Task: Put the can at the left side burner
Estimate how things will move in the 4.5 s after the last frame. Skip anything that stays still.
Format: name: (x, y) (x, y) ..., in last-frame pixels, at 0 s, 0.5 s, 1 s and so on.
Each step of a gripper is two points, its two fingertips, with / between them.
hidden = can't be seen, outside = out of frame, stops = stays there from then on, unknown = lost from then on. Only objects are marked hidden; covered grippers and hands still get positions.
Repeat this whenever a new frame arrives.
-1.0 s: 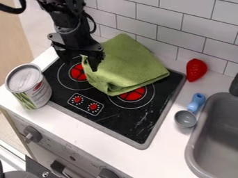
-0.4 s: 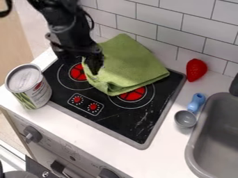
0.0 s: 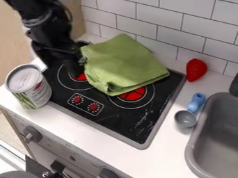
green bean can: (29, 87) (29, 87) (29, 87) (33, 83) (40, 77) (50, 70) (58, 65) stops
black robot gripper: (51, 68)/(77, 77) (9, 80)/(25, 92) (0, 98)/(7, 113) (4, 96)/(17, 111) (12, 83)/(33, 98) (23, 78)/(43, 93) (34, 73)/(52, 87) (47, 73)/(67, 86) (61, 73)/(82, 85) (75, 73)/(97, 83)

